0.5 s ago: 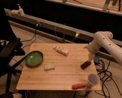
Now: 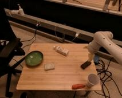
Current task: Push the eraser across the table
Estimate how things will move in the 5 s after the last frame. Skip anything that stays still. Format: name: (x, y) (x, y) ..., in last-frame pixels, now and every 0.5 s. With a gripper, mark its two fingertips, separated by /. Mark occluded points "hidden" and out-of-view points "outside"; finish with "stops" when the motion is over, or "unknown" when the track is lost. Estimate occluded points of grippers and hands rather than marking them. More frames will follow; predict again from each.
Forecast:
robot's right gripper: (89, 61)/(85, 50) (89, 61)/(85, 50) (89, 61)/(85, 50) (88, 61)/(84, 51) (87, 61)/(85, 55) (87, 60)/(85, 54) (87, 61)/(85, 55) (88, 62)/(86, 56) (89, 60)/(89, 59) (93, 63)/(93, 61) (92, 64)/(91, 60)

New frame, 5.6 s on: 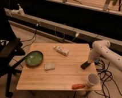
black eraser: (86, 65) (86, 65) (86, 64) (85, 64) (85, 64) (85, 64) (85, 64) (85, 64) (83, 63) (80, 62) (79, 62)
robot's right gripper: (90, 65)/(89, 61) (90, 63)/(90, 62) (93, 65)/(93, 64) (93, 68)/(93, 65) (92, 69)/(91, 66) (91, 70)/(90, 66) (91, 70)/(91, 67) (90, 69)/(90, 68) (85, 66)/(85, 66) (76, 65)/(76, 63) (77, 68)/(76, 65)

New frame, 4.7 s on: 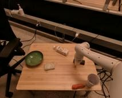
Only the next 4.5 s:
black eraser: (79, 62) (79, 63) (79, 64) (80, 65) (80, 66) (80, 67) (80, 67) (79, 68) (76, 68) (71, 69)
robot's right gripper: (77, 67)/(76, 63) (77, 67)/(77, 66) (84, 65)/(83, 64) (88, 64)/(88, 64) (87, 66)/(87, 63) (87, 68)/(87, 65) (85, 69)/(85, 65) (85, 68)/(85, 67) (79, 68)/(79, 68) (75, 70)/(75, 69)

